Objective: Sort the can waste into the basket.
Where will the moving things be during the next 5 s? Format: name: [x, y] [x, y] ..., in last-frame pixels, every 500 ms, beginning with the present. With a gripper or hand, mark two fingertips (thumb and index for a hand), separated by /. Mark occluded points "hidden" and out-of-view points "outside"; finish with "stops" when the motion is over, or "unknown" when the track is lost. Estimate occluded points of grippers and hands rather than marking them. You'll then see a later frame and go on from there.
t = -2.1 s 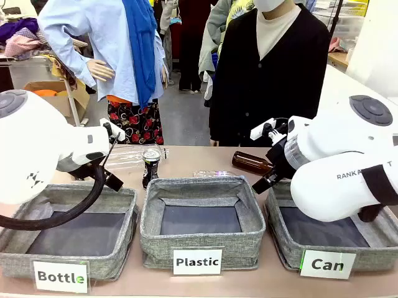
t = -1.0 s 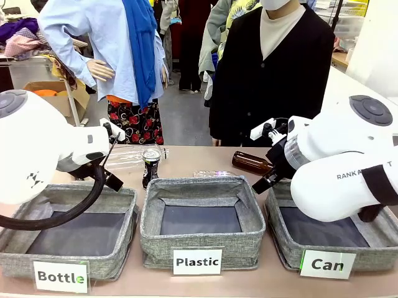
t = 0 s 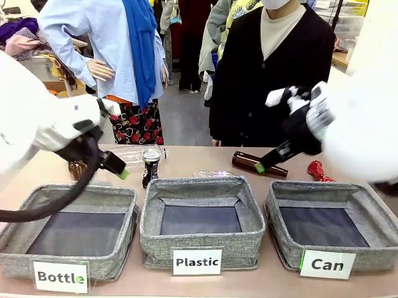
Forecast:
brown glass bottle: [76, 164] [76, 164] [76, 164] [76, 164] [76, 164] [76, 164] [76, 164] [76, 164] [75, 164] [74, 163] [85, 180]
hand on the left: [220, 147]/[216, 151] [220, 147]/[217, 151] [221, 147]/[218, 151] [223, 147]/[220, 151] [226, 147]/[223, 151] [212, 144]/[208, 146] [167, 142]/[157, 142] [113, 151]/[93, 148] [89, 156]/[66, 154] [83, 159]/[64, 159] [93, 171]/[72, 175]
robot's left gripper: [124, 177]/[100, 168] [47, 137]/[37, 146] outside outside outside stops
robot's right gripper: [281, 158]/[257, 169] [349, 122]/[331, 115] outside outside outside outside outside/[378, 131] [374, 141]/[341, 142] [347, 158]/[322, 161] [333, 174]/[310, 177] [327, 179]/[314, 181]

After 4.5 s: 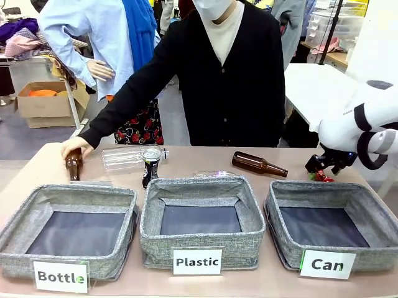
brown glass bottle: [74, 163] [85, 180] [95, 197] [97, 216] [99, 228] stops
crushed red can: [320, 173] [321, 173] [322, 173] [324, 172] [333, 165] [350, 169] [353, 197] [342, 215] [333, 231] [330, 234] [330, 234]
hand on the left: [83, 159]/[64, 159] [93, 171]/[72, 175] [103, 177]/[82, 183] [113, 157]/[101, 161] [141, 139]/[135, 140] [186, 135]/[182, 136] [202, 146]/[200, 149] [200, 146]/[197, 149] [198, 144]/[195, 146] [196, 133]/[191, 134] [239, 143]/[233, 145]
robot's right gripper: [333, 174]/[310, 177] [327, 179]/[314, 181] [324, 182]/[317, 182] [323, 182]/[317, 183] [329, 169]/[323, 169] [353, 175]/[347, 176] [349, 199]/[348, 204] [350, 196]/[350, 210] [350, 191]/[350, 206] [344, 181]/[341, 196] [335, 166]/[331, 152]

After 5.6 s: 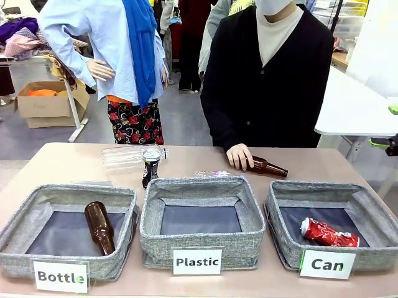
brown glass bottle: [257, 165] [257, 148] [227, 114] [173, 112] [107, 162] [71, 225] [71, 228] [73, 227] stops
hand on the left: [252, 166]/[244, 169] [255, 140]/[248, 155] [223, 106]/[236, 121] [172, 106]/[175, 119] [117, 153]/[96, 164] [83, 207]/[60, 218] [96, 180]/[87, 189] [155, 125]/[150, 123] outside [193, 145]/[190, 148] [180, 138]/[176, 142]
robot's left gripper: outside outside outside outside outside outside outside outside [37, 124]/[36, 126] [82, 154]/[76, 137] [80, 150]/[74, 134]

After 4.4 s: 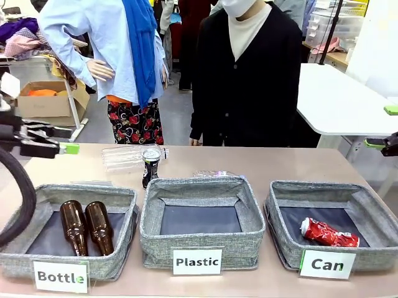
large clear plastic bottle: [133, 157] [133, 157] [133, 157] [133, 157] [132, 152] [138, 127] [160, 120] [180, 167] [201, 215] stops
hand on the left: [196, 146]/[193, 149] [183, 140]/[179, 143] [170, 133]/[166, 137] [157, 138]/[143, 140] [149, 149]/[119, 144] [153, 134]/[125, 121] [176, 120]/[152, 107] [206, 131]/[190, 125] [235, 142]/[228, 143] [216, 145]/[212, 147] [205, 146]/[203, 149]
robot's left gripper: [79, 151]/[73, 135] [78, 149]/[72, 133] [109, 156]/[104, 136] [108, 152]/[102, 134] outside outside [5, 139]/[0, 120] outside [50, 142]/[46, 123] [114, 158]/[110, 136] [137, 176]/[135, 156]

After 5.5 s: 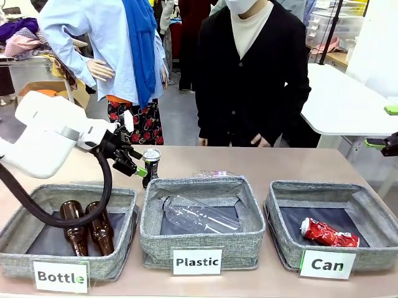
dented black can: [150, 169] [150, 169] [151, 169] [152, 167] [126, 163] [81, 158] [94, 172] [114, 163] [166, 150] [283, 153] [328, 188]
small plastic bottle with pink label: [217, 178] [217, 178] [217, 178] [218, 171] [216, 171] [211, 191] [214, 205] stops
hand on the left: [206, 145]/[203, 149] [210, 146]/[207, 149] [215, 146]/[213, 149] [219, 145]/[216, 147] [219, 145]/[217, 147] [220, 145]/[218, 147] [218, 145]/[216, 148] [213, 146]/[210, 149] [204, 146]/[202, 149] [200, 145]/[198, 148] outside
hand on the right: [252, 143]/[258, 148] [242, 136]/[241, 142] [228, 164]/[234, 173] [212, 166]/[223, 174] [213, 165]/[220, 176] [209, 184]/[216, 194] [226, 161]/[227, 169] [248, 129]/[243, 137] outside outside outside
robot's left gripper: [145, 174]/[142, 157] [152, 175]/[150, 160] [158, 171]/[158, 168] [161, 171]/[161, 171] [152, 161]/[152, 155] [92, 167]/[98, 156] [118, 195]/[127, 182] [116, 178]/[121, 166] [172, 156]/[175, 146] [301, 168]/[299, 156] [345, 198]/[340, 186]
robot's right gripper: [366, 142]/[384, 111] [366, 142]/[384, 111] [366, 142]/[384, 111] [366, 142]/[384, 111] [366, 142]/[384, 111] [366, 142]/[385, 111] [366, 142]/[385, 110] [366, 142]/[385, 110] outside outside outside

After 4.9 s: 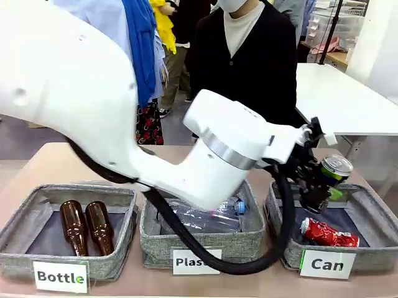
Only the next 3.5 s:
dented black can: [325, 184] [331, 194] [322, 208] [309, 228] [307, 227] stops
robot's left gripper: [341, 196]/[336, 184] [340, 213]/[336, 200] [342, 208]/[336, 188] [340, 206]/[331, 178] [298, 183]/[291, 161] [168, 145]/[166, 143] [61, 127]/[74, 143] [68, 127]/[80, 142]
robot's right gripper: outside outside outside outside outside outside [305, 162]/[311, 128] [309, 167]/[314, 134]

